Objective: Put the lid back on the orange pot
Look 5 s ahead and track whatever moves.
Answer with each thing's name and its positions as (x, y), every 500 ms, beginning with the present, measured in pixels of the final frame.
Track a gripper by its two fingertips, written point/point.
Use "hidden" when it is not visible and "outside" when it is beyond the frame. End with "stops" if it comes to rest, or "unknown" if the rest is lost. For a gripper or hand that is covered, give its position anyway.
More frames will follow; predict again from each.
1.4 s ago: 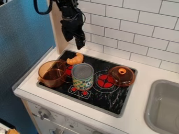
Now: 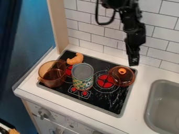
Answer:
translucent orange pot lid: (122, 76) (122, 76) (122, 76) (122, 77) (122, 76) (113, 65) (84, 55) (64, 66) (52, 70) (53, 69) (53, 69)
black robot gripper: (131, 57)/(133, 66) (125, 64)/(129, 75) (121, 70)/(125, 81) (122, 72)/(125, 79) (122, 71)/(124, 78) (112, 60)/(114, 66) (83, 50)/(86, 55) (61, 60)/(65, 65) (49, 65)/(55, 69) (48, 64)/(54, 69) (46, 63)/(55, 68)

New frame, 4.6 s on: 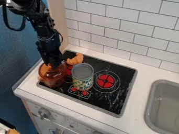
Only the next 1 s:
black robot gripper: (48, 64)/(54, 69) (46, 63)/(56, 68) (46, 59)/(58, 66)

